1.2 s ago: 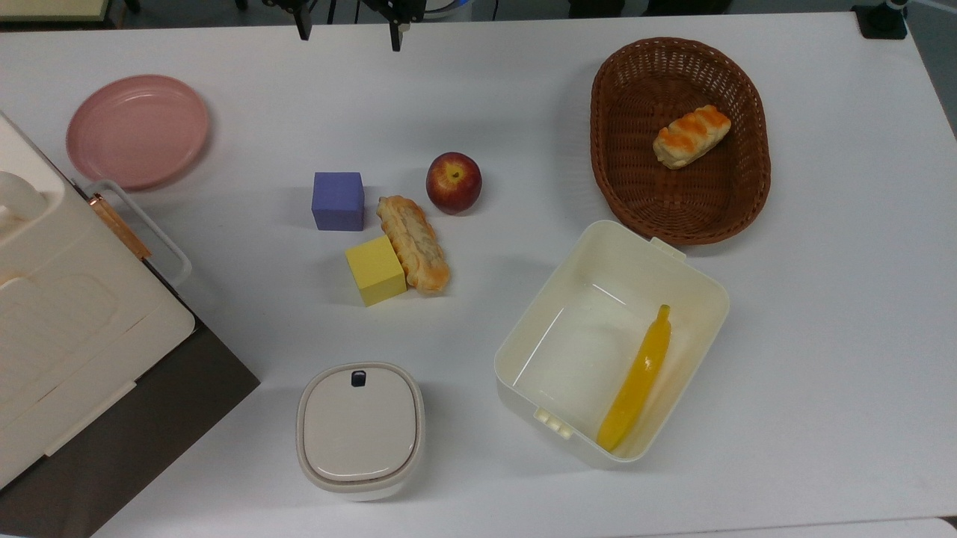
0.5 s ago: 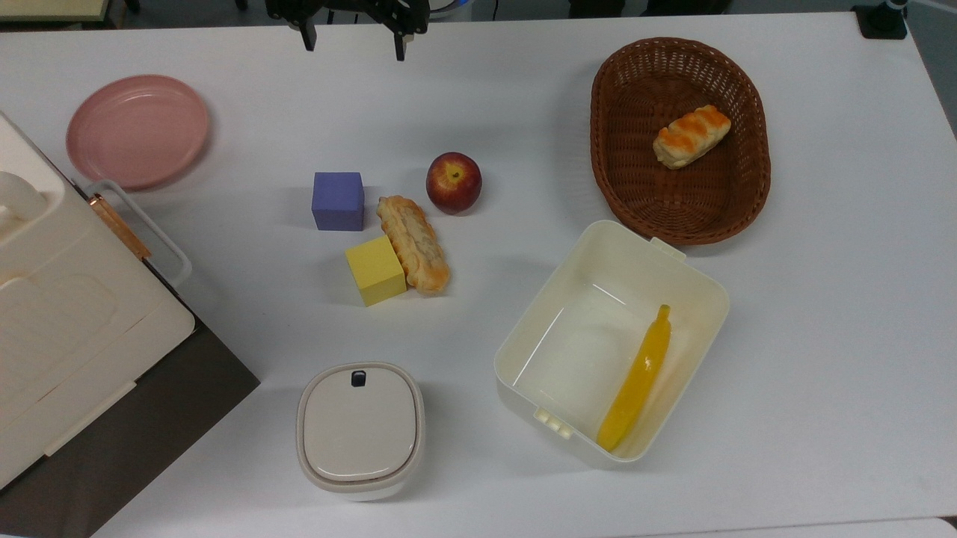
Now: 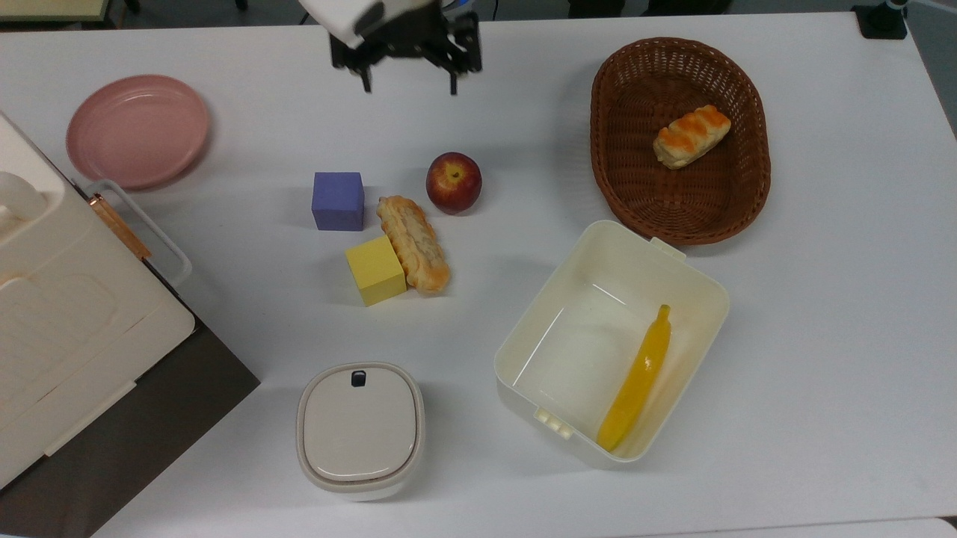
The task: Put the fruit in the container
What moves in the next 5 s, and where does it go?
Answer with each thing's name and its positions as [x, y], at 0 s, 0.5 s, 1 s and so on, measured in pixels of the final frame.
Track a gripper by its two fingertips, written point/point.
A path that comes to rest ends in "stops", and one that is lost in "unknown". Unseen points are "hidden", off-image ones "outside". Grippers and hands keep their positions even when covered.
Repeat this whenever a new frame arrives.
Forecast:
red apple: [453, 181] [453, 181] [453, 181] [457, 182] [461, 186] [477, 174] [537, 195] [589, 290] [583, 380] [587, 418] [589, 420]
gripper: [373, 88]/[450, 90] [418, 142]/[486, 140] [432, 166]/[495, 162] [432, 173]/[493, 169] [436, 177]/[488, 174] [436, 167]/[493, 164] [503, 185]/[569, 175] [556, 245]/[626, 229] [528, 241]/[610, 226] [374, 144]/[457, 146] [301, 72]/[383, 83]

